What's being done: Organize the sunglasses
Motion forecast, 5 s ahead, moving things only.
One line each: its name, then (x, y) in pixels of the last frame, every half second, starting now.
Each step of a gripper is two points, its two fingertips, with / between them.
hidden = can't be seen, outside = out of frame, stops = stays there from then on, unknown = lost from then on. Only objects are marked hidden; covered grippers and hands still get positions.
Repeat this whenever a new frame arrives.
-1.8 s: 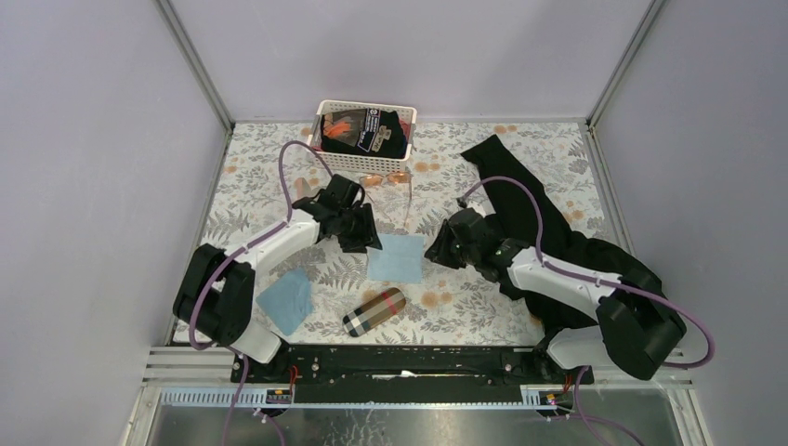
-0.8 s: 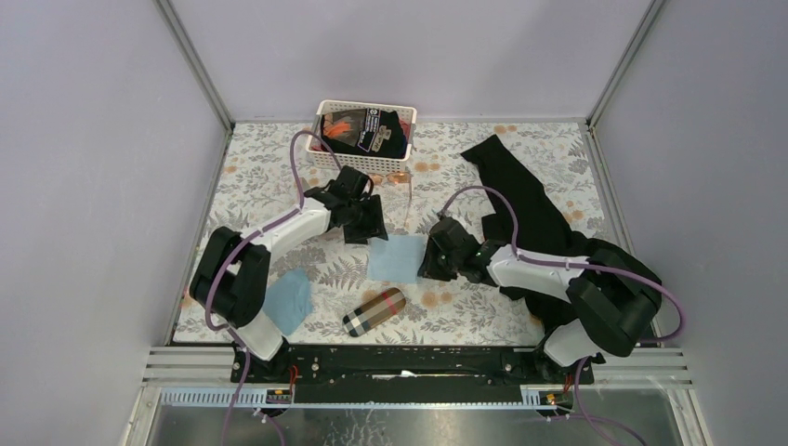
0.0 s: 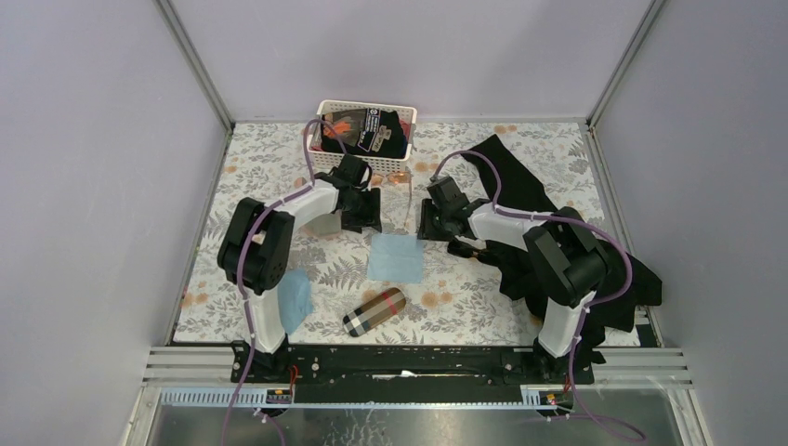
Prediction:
light blue cleaning cloth: (395, 257) (395, 257) (395, 259) (395, 258) (396, 263) (396, 268) (398, 265) (400, 263) (400, 265) (398, 269) (399, 273)
robot's left gripper: (362, 230)/(379, 229) (373, 233)/(382, 232) (379, 237)/(379, 237) (378, 236)/(378, 236) (375, 249)/(375, 249) (374, 258)/(374, 258) (378, 249)/(378, 249) (380, 245)/(380, 245) (378, 249)/(378, 249) (375, 258)/(375, 258) (370, 266)/(380, 266)
robot's right gripper: (419, 237)/(429, 237) (414, 239)/(421, 239) (418, 240)/(418, 240) (419, 240)/(419, 240) (421, 247)/(421, 247) (421, 260)/(421, 260) (420, 239)/(420, 239) (427, 249)/(427, 249) (420, 252)/(420, 252) (419, 262)/(419, 262) (417, 268)/(423, 267)

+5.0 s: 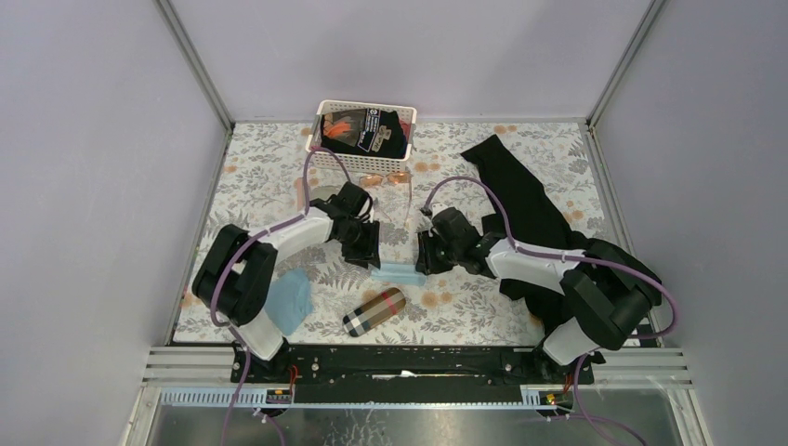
robot's left gripper: (369, 265)/(380, 265) (372, 256)/(381, 256) (372, 266)/(378, 265) (372, 267)/(380, 266) (378, 265)/(378, 265) (382, 256)/(382, 256) (387, 244)/(387, 244) stops
robot's right gripper: (417, 268)/(424, 266) (412, 262)/(419, 261) (417, 266)/(425, 266) (422, 266)/(431, 267) (423, 265)/(425, 265) (425, 264)/(425, 264) (431, 250)/(431, 250) (423, 249)/(430, 250) (423, 249)/(434, 251) (420, 243)/(429, 245) (427, 246)/(427, 246)

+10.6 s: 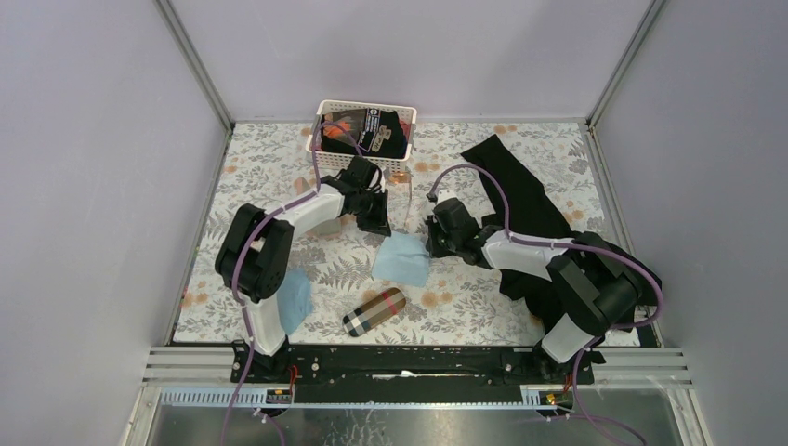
robot's left gripper: (389, 232)/(389, 232) (385, 241)/(385, 241) (382, 245)/(382, 245) (378, 253)/(378, 253) (377, 259)/(377, 259) (384, 247)/(384, 247) (387, 242)/(387, 242) (381, 256)/(381, 256) (377, 247)/(385, 246) stops
robot's right gripper: (428, 246)/(428, 246) (420, 248)/(420, 248) (421, 261)/(421, 261) (419, 269)/(419, 269) (419, 271)/(419, 271) (422, 255)/(422, 255) (423, 251)/(423, 251) (422, 262)/(422, 262) (415, 271)/(417, 270) (418, 278)/(420, 277) (419, 280)/(424, 277)

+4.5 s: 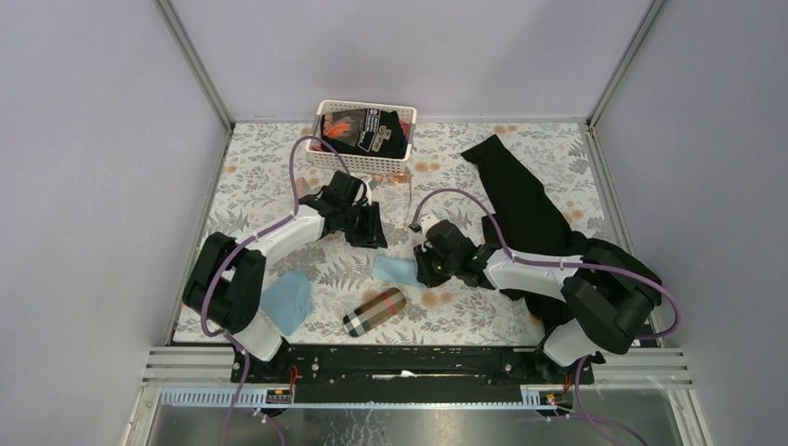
open pink glasses case: (319, 209) (319, 209) (319, 209) (319, 209) (319, 209) (319, 209) (324, 220) (335, 247) (337, 248) (337, 247) (335, 241)
robot's left gripper: (379, 245)/(387, 245) (380, 246)/(388, 245) (382, 257)/(389, 256) (381, 257)/(388, 256) (367, 223)/(375, 221) (331, 203)/(342, 198) (335, 207)/(335, 207) (361, 246)/(361, 246) (360, 241)/(366, 243) (350, 249)/(360, 249) (331, 280)/(342, 274)
robot's right gripper: (418, 279)/(420, 278) (420, 278)/(425, 275) (410, 267)/(410, 267) (419, 264)/(419, 264) (421, 262)/(421, 262) (422, 247)/(428, 247) (426, 250)/(433, 250) (427, 252)/(434, 252) stops

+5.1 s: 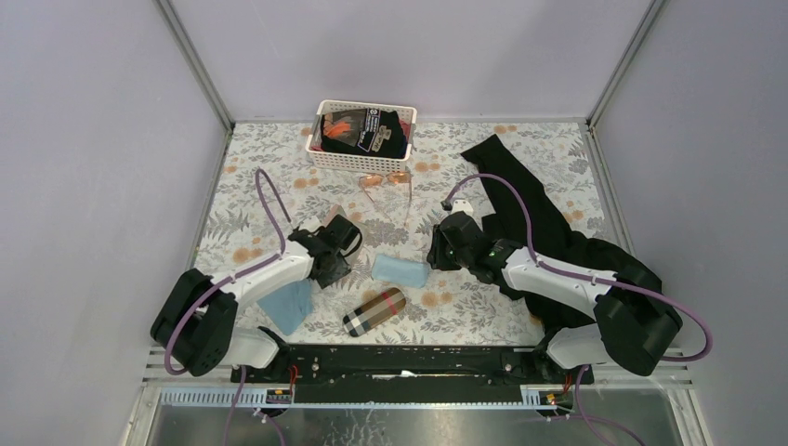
light blue cleaning cloth: (400, 271) (400, 271) (400, 272) (400, 272) (400, 272) (400, 272) (400, 272) (400, 272) (399, 272) (379, 251) (353, 234)
open pink glasses case: (335, 240) (345, 237) (357, 236) (349, 226) stops
robot's left gripper: (331, 280)/(341, 274) (335, 273)/(335, 273) (332, 264)/(332, 264) (321, 253)/(329, 247) (334, 242)/(350, 235) (365, 271)/(384, 267) (382, 271)/(393, 270) (386, 273)/(388, 273) (386, 274)/(386, 274) (374, 255)/(374, 255) (343, 242)/(343, 242)
robot's right gripper: (428, 258)/(435, 257) (427, 258)/(435, 258) (427, 259)/(435, 258) (427, 259)/(434, 259) (422, 261)/(435, 262) (421, 269)/(433, 272) (423, 272)/(435, 276) (419, 271)/(427, 274) (418, 271)/(418, 271) (394, 238)/(394, 238) (363, 222)/(363, 222)

